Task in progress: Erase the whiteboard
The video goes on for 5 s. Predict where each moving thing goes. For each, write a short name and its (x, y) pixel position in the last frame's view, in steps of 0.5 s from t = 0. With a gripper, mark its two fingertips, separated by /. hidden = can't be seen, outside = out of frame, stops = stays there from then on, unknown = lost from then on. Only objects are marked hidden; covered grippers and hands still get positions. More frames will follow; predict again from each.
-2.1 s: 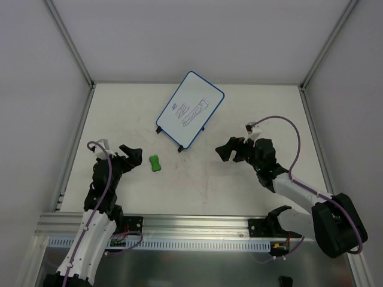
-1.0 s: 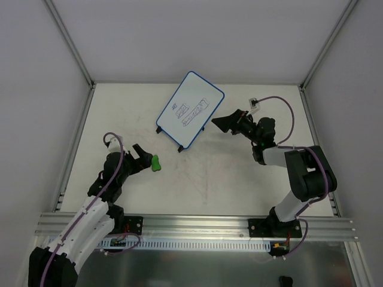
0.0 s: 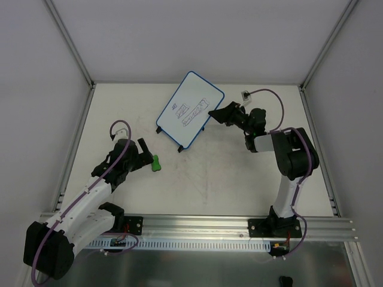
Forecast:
green bone-shaped eraser: (155, 163) (155, 163) (155, 163) (155, 163) (155, 163) (155, 163) (155, 163) (155, 164) (155, 164) (155, 164) (158, 150)
left gripper: (140, 139)/(153, 160) (144, 140)/(155, 161) (151, 139)/(160, 160) (155, 140)/(163, 160) (155, 148)/(164, 159) (145, 164)/(164, 159) (145, 165)/(163, 160) (145, 165)/(163, 160) (147, 165)/(162, 161) (149, 164)/(161, 161) (153, 150)/(164, 147)
right gripper: (208, 112)/(220, 123) (207, 112)/(218, 122) (205, 113)/(211, 118) (204, 113)/(207, 115) stops

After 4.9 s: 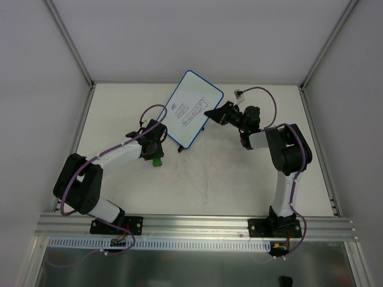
green bone-shaped eraser: (156, 158) (165, 116) (174, 101) (179, 102) (176, 105) (170, 110) (189, 107) (186, 109) (180, 113) (174, 121) (175, 124)
left gripper: (151, 158)/(162, 156) (161, 117)/(169, 115) (170, 102)/(178, 100) (175, 102)/(183, 100) (172, 106)/(180, 104) (166, 111)/(174, 108) (184, 109)/(192, 106) (182, 111)/(189, 107) (175, 115)/(182, 111) (170, 124)/(177, 118) (171, 126)/(179, 121)

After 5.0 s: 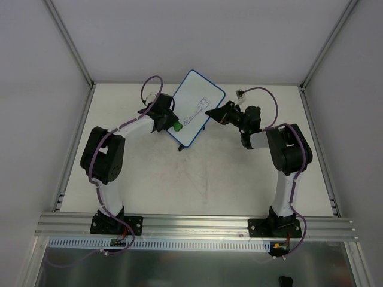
green bone-shaped eraser: (175, 124) (190, 115) (190, 119) (193, 114) (200, 103) (206, 96) (205, 98) (198, 107) (196, 110) (204, 105) (203, 108)
left gripper: (171, 126)/(178, 121) (186, 117)/(193, 112) (186, 121)/(193, 116) (189, 116)/(196, 111) (196, 105)/(203, 101) (202, 97)/(209, 94) (201, 98)/(209, 97) (193, 107)/(201, 107) (192, 110)/(201, 111) (200, 105)/(208, 107) (199, 107)/(207, 109)

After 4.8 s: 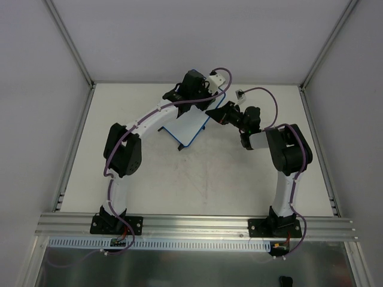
green bone-shaped eraser: (206, 103) (199, 114) (199, 108) (196, 110) (188, 115) (155, 134) (143, 152) (140, 165) stops
left gripper: (202, 103)/(209, 105) (195, 112)/(203, 115) (195, 108)/(203, 109) (191, 109)/(200, 111) (183, 115)/(192, 116) (150, 135)/(160, 135) (138, 155)/(148, 151) (135, 167)/(146, 161) (131, 166)/(147, 156) (126, 166)/(145, 155) (127, 164)/(145, 155)

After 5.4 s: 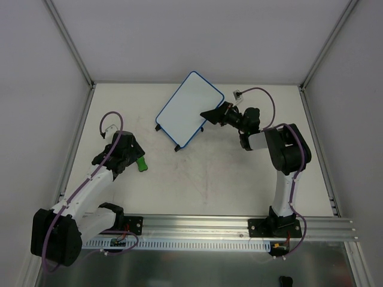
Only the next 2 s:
left gripper: (127, 163)/(145, 154) (131, 132)/(146, 152) (132, 132)/(146, 154) (119, 142)/(138, 160) (116, 146)/(135, 163)
right gripper: (200, 114)/(213, 123) (205, 121)/(218, 132) (219, 135)/(231, 153) (232, 155)/(239, 172) (236, 158)/(241, 173)

